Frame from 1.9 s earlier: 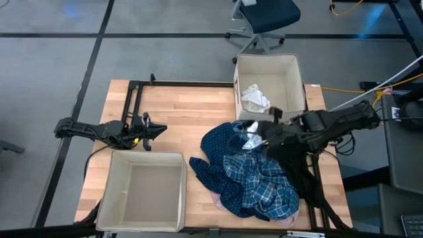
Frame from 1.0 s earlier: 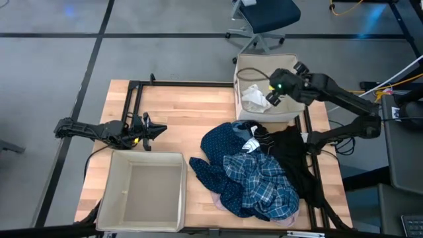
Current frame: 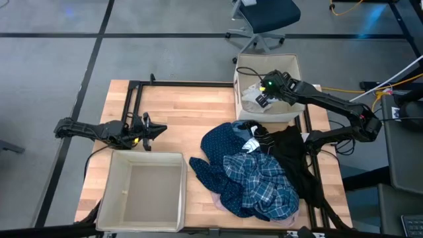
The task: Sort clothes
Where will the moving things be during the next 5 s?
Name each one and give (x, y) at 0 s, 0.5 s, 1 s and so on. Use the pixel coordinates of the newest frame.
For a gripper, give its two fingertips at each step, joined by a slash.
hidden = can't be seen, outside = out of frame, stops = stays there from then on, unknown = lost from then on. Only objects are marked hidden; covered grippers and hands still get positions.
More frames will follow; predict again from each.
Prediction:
white striped sock: (251, 145) (251, 145) (251, 145) (251, 145) (251, 145) hidden hidden hidden (251, 130) (266, 96) (269, 86)
robot's right gripper: (266, 88)/(267, 87) (263, 88)/(269, 82) (248, 113)/(251, 104) (249, 144)/(249, 136) (253, 149)/(252, 141) (255, 152)/(254, 144) (251, 148)/(250, 140) (250, 143)/(250, 142) (245, 128)/(245, 127) (266, 90)/(266, 89) (270, 81)/(271, 80)

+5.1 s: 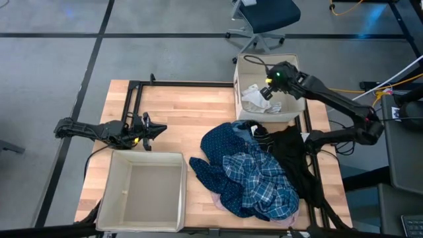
black garment: (295, 162) (295, 162) (295, 162) (295, 162) (295, 162) (295, 162) (295, 160) (289, 148) (276, 127) (271, 105) (276, 79)
blue plaid shirt: (263, 183) (263, 183) (263, 183) (263, 183) (263, 183) (263, 183) (262, 182) (261, 179) (260, 176) (257, 174) (254, 171)
robot's right gripper: (270, 80)/(271, 80) (267, 85)/(270, 83) (271, 87)/(278, 82) (274, 120)/(280, 114) (282, 154)/(288, 147) (287, 165)/(292, 158) (285, 160)/(286, 160) (281, 142)/(281, 142) (278, 113)/(279, 112) (277, 93)/(277, 92) (285, 52)/(286, 51)

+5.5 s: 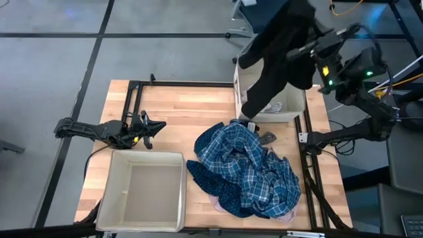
black garment: (281, 53) (279, 52) (269, 77) (265, 84) (261, 91) stops
robot's right gripper: (309, 13)/(310, 12) (299, 18)/(300, 18) (273, 49)/(274, 48) (262, 69)/(262, 69) (258, 90)/(258, 89) (254, 92)/(255, 91) (256, 85)/(263, 78) (248, 103)/(253, 93) (247, 153)/(248, 140) (255, 171)/(256, 159) (260, 168)/(262, 156)

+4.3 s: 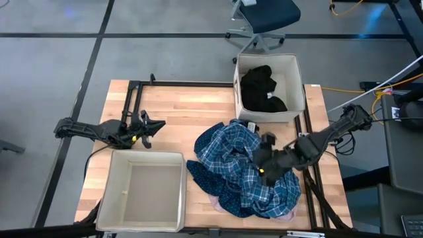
robot's left gripper: (165, 122)/(165, 123) (160, 118)/(160, 119) (191, 123)/(191, 124) (210, 142)/(210, 143) (210, 145)/(210, 146) (210, 145)/(210, 146) (210, 145)/(210, 146) (210, 146)/(210, 147) (214, 139)/(214, 141) (219, 132)/(221, 144) (223, 140)/(223, 151)
robot's right gripper: (252, 168)/(253, 156) (257, 170)/(259, 158) (265, 165)/(268, 154) (263, 156)/(266, 147) (250, 161)/(252, 151) (237, 170)/(237, 160) (239, 157)/(239, 154) (236, 144)/(236, 144) (228, 141)/(228, 141) (220, 144)/(221, 143) (216, 142)/(216, 142)

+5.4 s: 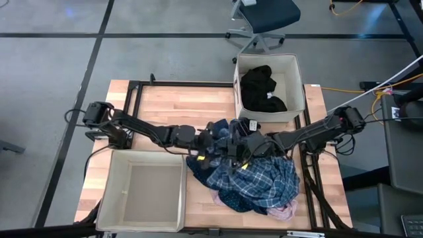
blue plaid shirt: (253, 168) (253, 169) (250, 167) (244, 162) (225, 147) (198, 133) (174, 134) (174, 152) (179, 157) (179, 159) (178, 162)
robot's left gripper: (229, 144)/(228, 156) (228, 156)/(228, 157) (227, 157)/(227, 157) (217, 147)/(217, 147) (189, 117)/(189, 118) (168, 99)/(168, 99) (136, 97)/(136, 98) (160, 146)/(160, 146) (164, 170)/(164, 170) (165, 170)/(166, 174) (154, 173)/(157, 179)
robot's right gripper: (210, 148)/(210, 147) (209, 149)/(209, 147) (230, 152)/(232, 141) (264, 148)/(267, 139) (257, 146)/(262, 139) (255, 142)/(260, 135) stops

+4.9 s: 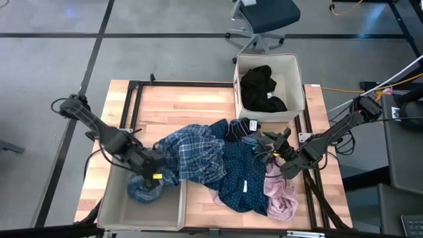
blue plaid shirt: (178, 162) (179, 163) (179, 163) (179, 163) (178, 163) (176, 164) (177, 163) (179, 160) (174, 156) (167, 157) (168, 161)
robot's left gripper: (155, 174)/(157, 181) (182, 143)/(183, 150) (220, 138)/(220, 146) (217, 146)/(218, 153) (213, 154)/(213, 161) (208, 158)/(208, 159) (211, 147)/(211, 147) (197, 129)/(197, 129) (157, 121)/(157, 121) (127, 141)/(127, 141) (143, 171)/(143, 171)

